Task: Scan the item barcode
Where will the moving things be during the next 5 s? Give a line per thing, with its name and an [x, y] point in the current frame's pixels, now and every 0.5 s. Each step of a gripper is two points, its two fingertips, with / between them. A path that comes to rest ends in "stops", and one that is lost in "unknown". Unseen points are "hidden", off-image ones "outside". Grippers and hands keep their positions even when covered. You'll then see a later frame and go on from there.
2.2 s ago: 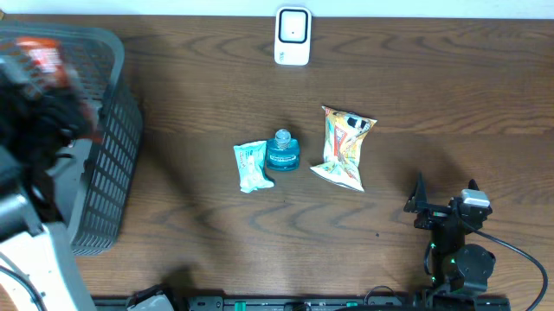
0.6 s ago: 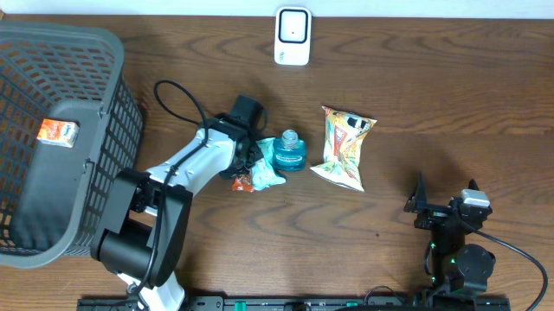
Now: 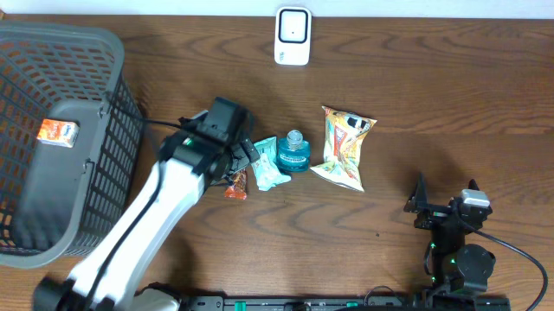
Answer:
small orange packet: [57, 132] [57, 132] [57, 132] [57, 132] [57, 132] [57, 132] hidden hidden hidden [330, 120] [344, 143]
robot's left gripper: [212, 169]/[249, 147] [211, 154]/[252, 138] [111, 100]/[158, 71] outside/[18, 99] [44, 155]/[64, 117] [52, 143]/[69, 108] [65, 141]/[72, 131] [51, 135]/[56, 126] [103, 97]/[109, 88] [281, 124]/[291, 123] [351, 163]/[361, 165]

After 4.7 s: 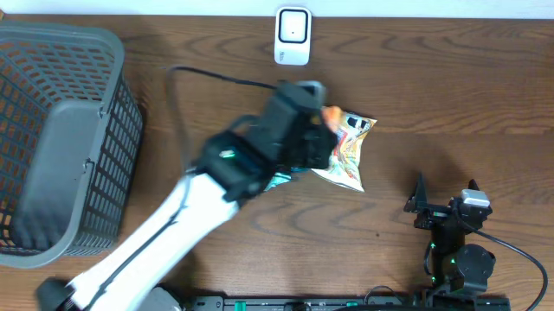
small orange packet: [330, 120] [354, 159] [380, 184] [397, 187] stops
robot's left gripper: [326, 136]/[337, 136] [346, 176]/[357, 177] [335, 179]/[369, 181] [322, 145]/[367, 157] [88, 16]/outside [109, 42]/[184, 63] [107, 120]/[189, 152] [83, 146]/[168, 174] [107, 204]/[188, 252] [93, 270]/outside [90, 300]/outside
robot's right gripper: [420, 173]/[468, 179] [420, 173]/[468, 179] [420, 173]/[468, 179] [420, 173]/[468, 179] [420, 173]/[468, 179] [420, 173]/[468, 179] [413, 173]/[456, 178] [356, 220]/[364, 206] [352, 231]/[356, 217] [356, 210]/[365, 207] [370, 168]/[394, 179]

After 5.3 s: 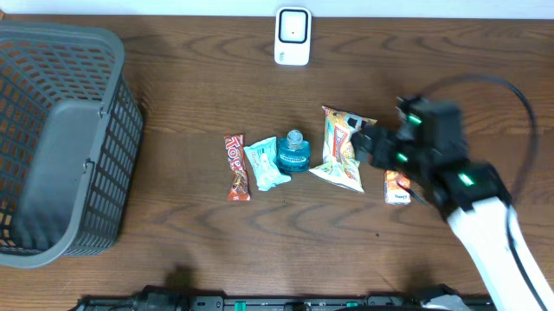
yellow snack bag: [344, 149] [344, 149] [341, 149] [347, 156] [354, 164] [360, 171] [365, 152] [352, 112] [341, 114] [366, 106] [357, 115]
robot's left gripper: [87, 303]/outside [84, 308]/outside [90, 299]/outside [121, 251]/[196, 294] [152, 222]/[212, 263] [156, 222]/[214, 263] [159, 222]/[215, 262] [165, 215]/[218, 255] stops
robot's right gripper: [349, 133]/[389, 142] [328, 132]/[357, 144] [333, 149]/[340, 151] [360, 154]/[361, 155] [357, 160]/[357, 160] [354, 164]/[354, 164] [360, 157]/[360, 157] [355, 105]/[355, 105] [336, 119]/[336, 119] [378, 104]/[378, 104] [351, 115]/[351, 115]

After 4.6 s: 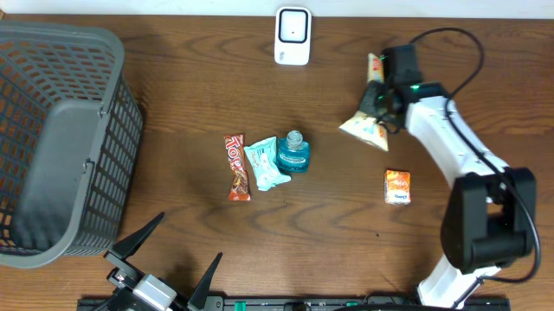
small orange packet: [397, 187] [397, 187] [397, 187] [397, 187] [397, 187] [398, 189] [403, 197] stops
yellow snack bag: [372, 104] [353, 118] [351, 133] [349, 147] [347, 157] [348, 163] [360, 173] [354, 172] [338, 174] [341, 179] [349, 117]
robot's right gripper: [373, 104]/[373, 104] [351, 118]/[351, 118] [368, 123]/[368, 123] [359, 111]/[389, 139] [317, 124]/[348, 149] [338, 161]/[338, 161] [353, 171]/[353, 171] [347, 171]/[347, 171] [331, 173]/[331, 173] [334, 175]/[334, 175] [346, 166]/[346, 166]

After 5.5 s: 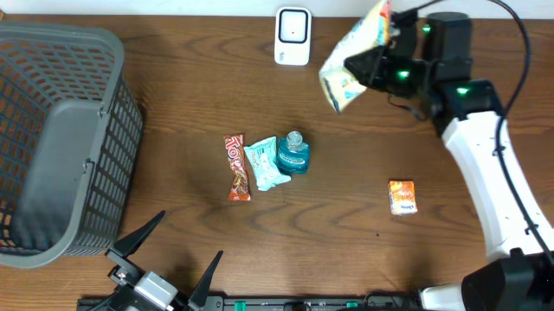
yellow snack bag: [357, 56] [295, 108] [295, 109] [302, 112] [305, 114] [323, 121] [333, 129] [328, 134] [331, 130] [340, 125] [346, 98]
robot's right gripper: [346, 62]/[346, 62] [315, 6]/[315, 6] [271, 52]/[305, 50] [286, 107]/[306, 102] [288, 124]/[317, 116] [314, 132]/[314, 132] [331, 135]/[331, 135] [319, 132]/[319, 132] [319, 132]/[319, 132] [336, 124]/[336, 124] [335, 90]/[335, 90]

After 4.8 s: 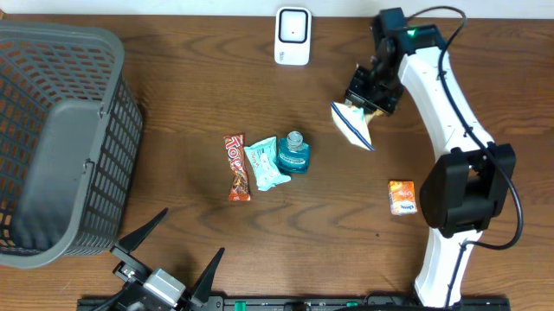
yellow snack bag: [356, 119] [332, 67] [306, 23] [297, 17] [323, 27] [478, 78] hidden hidden hidden [547, 177] [547, 177]
robot's right gripper: [352, 108]/[352, 108] [323, 55]/[323, 55] [312, 2]/[312, 2] outside [306, 10]/[306, 10] [459, 80]/[459, 80] outside outside [370, 73]/[406, 105] [286, 120]/[327, 140] [273, 139]/[311, 151]

